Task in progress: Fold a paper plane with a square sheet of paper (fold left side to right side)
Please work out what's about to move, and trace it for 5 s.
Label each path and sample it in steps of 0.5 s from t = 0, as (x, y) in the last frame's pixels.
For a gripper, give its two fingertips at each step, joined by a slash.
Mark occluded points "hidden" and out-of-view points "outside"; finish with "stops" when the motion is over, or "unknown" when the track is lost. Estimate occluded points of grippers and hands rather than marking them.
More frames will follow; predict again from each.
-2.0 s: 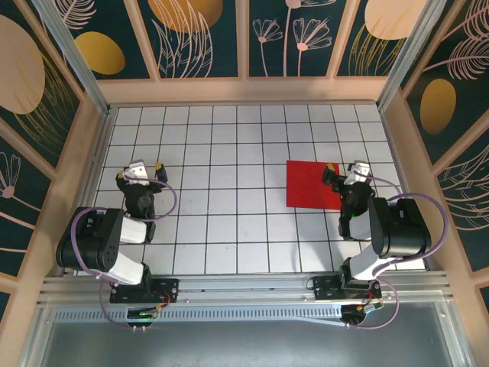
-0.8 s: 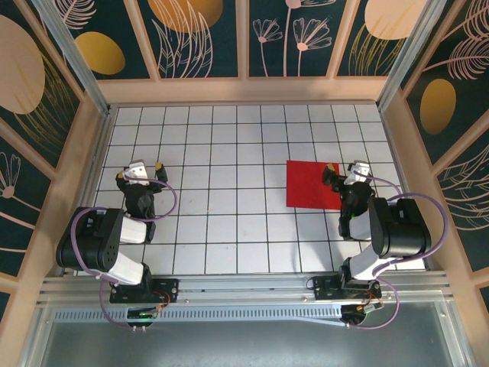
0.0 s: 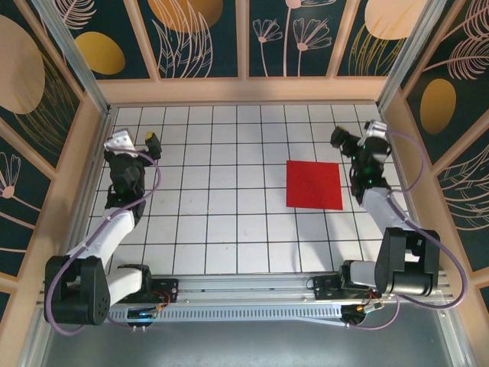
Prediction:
red paper sheet: (314, 184) (314, 184) (310, 185) (286, 186) (257, 187) (251, 187) stops
robot's left gripper: (119, 143)/(147, 134) (165, 154)/(187, 147) (178, 164)/(197, 155) (176, 164)/(196, 155) (175, 164)/(195, 155) (175, 164)/(195, 155) (177, 164)/(196, 156) (198, 177)/(210, 171) (218, 187)/(224, 185) (226, 196)/(230, 195) (227, 201)/(229, 200)
robot's right gripper: (341, 129)/(366, 138) (303, 157)/(320, 169) (294, 170)/(310, 182) (268, 173)/(284, 184) (234, 172)/(250, 183) (232, 171)/(248, 183) (234, 168)/(251, 179) (258, 157)/(282, 165) (259, 161)/(282, 166) (248, 166)/(272, 169) (249, 168)/(272, 171)

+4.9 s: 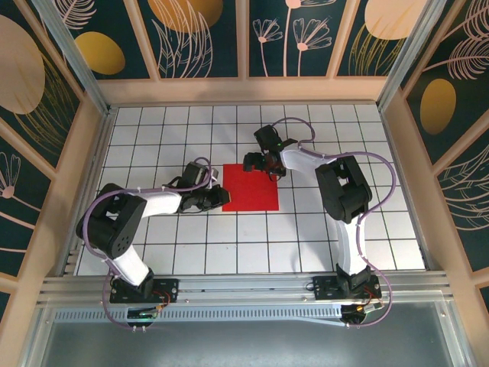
red paper sheet: (250, 187) (247, 187) (246, 187) (244, 188) (251, 183) (260, 176) (263, 171) (256, 167) (250, 163) (245, 160) (243, 159)
robot's left gripper: (227, 201)/(229, 200) (227, 203)/(229, 202) (227, 202)/(229, 201) (224, 197)/(231, 195) (198, 171)/(207, 166) (187, 169)/(196, 163) (196, 161)/(203, 160) (200, 154)/(206, 159) (215, 151)/(219, 160) (226, 154)/(229, 163) (230, 159)/(230, 160)
robot's right gripper: (249, 168)/(272, 171) (243, 174)/(266, 175) (243, 179)/(261, 179) (245, 182)/(257, 182) (248, 186)/(255, 186) (257, 174)/(262, 175) (261, 160)/(265, 160) (257, 154)/(259, 154) (250, 154)/(251, 153) (244, 154)/(245, 152) (246, 150)/(247, 149)

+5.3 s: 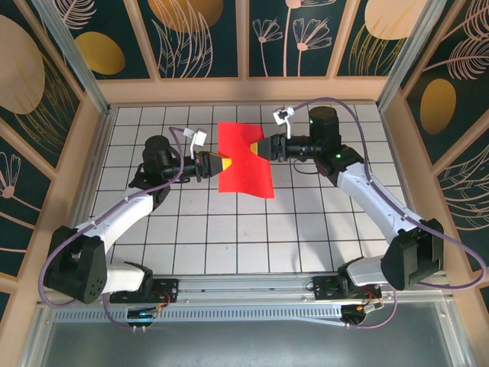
red paper sheet: (244, 159) (242, 175) (241, 192) (241, 192) (241, 193) (243, 192) stops
robot's left gripper: (230, 161)/(230, 161) (229, 180)/(229, 180) (223, 190)/(223, 190) (221, 192)/(221, 192) (222, 190)/(228, 188) (225, 183)/(235, 179) (230, 183)/(240, 178) (238, 182)/(246, 179) (242, 184)/(243, 183) stops
robot's right gripper: (251, 148)/(255, 146) (279, 148)/(292, 153) (274, 174)/(274, 174) (261, 188)/(261, 189) (262, 190)/(262, 190) (261, 190)/(261, 190) (261, 190)/(261, 190) (259, 190)/(259, 190) (258, 190)/(258, 190) (257, 184)/(259, 185) (254, 182)/(262, 186)

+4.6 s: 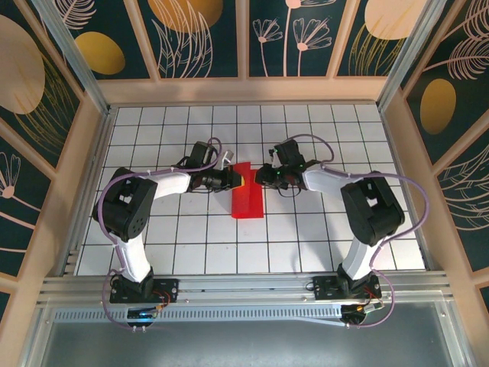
robot's left gripper: (243, 183)/(243, 183) (243, 184)/(243, 184) (244, 184)/(244, 184) (239, 180)/(243, 179) (220, 174)/(232, 171) (218, 184)/(231, 180) (219, 187)/(232, 183) (228, 192)/(241, 188) (235, 192)/(243, 190) stops
robot's right gripper: (257, 180)/(261, 182) (251, 182)/(259, 186) (246, 188)/(251, 191) (249, 188)/(249, 188) (252, 191)/(252, 191) (253, 192)/(253, 192) (255, 193)/(255, 193) (257, 193)/(257, 193) (257, 192)/(257, 192) (258, 190)/(262, 192) (273, 176)/(281, 179)

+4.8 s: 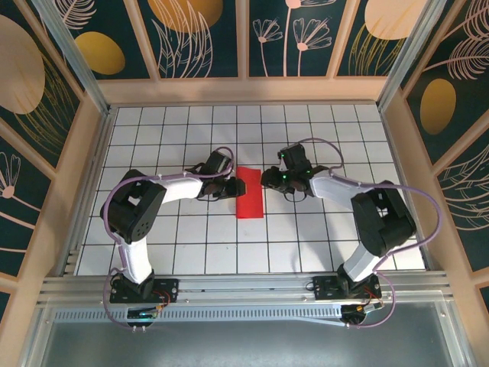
robot's right gripper: (263, 182)/(270, 184) (280, 177)/(288, 180) (281, 177)/(289, 181) (281, 177)/(289, 181) (281, 177)/(289, 181) (279, 179)/(287, 182) (279, 181)/(287, 184) (278, 182)/(285, 185) (277, 182)/(285, 186) (275, 183)/(283, 186) (261, 190)/(261, 190)

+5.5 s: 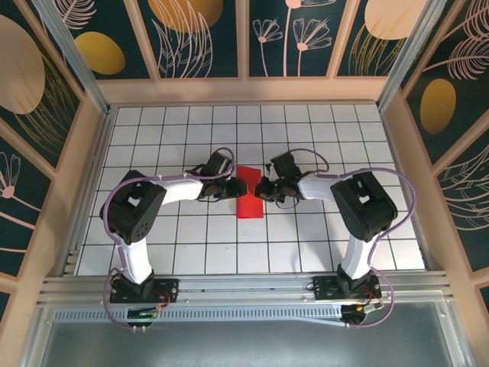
robot's left gripper: (234, 193)/(243, 191) (224, 189)/(235, 186) (232, 174)/(236, 174) (240, 192)/(243, 191) (236, 196)/(238, 196) (228, 190)/(228, 190) (243, 196)/(243, 196) (241, 198)/(241, 198) stops
robot's right gripper: (255, 195)/(255, 195) (256, 197)/(256, 198) (254, 197)/(254, 197) (254, 197)/(254, 197) (254, 197)/(254, 197) (254, 197)/(254, 197) (254, 197)/(254, 197) (254, 197)/(254, 197) (251, 190)/(252, 190) (243, 187)/(243, 187) (243, 188)/(243, 188)

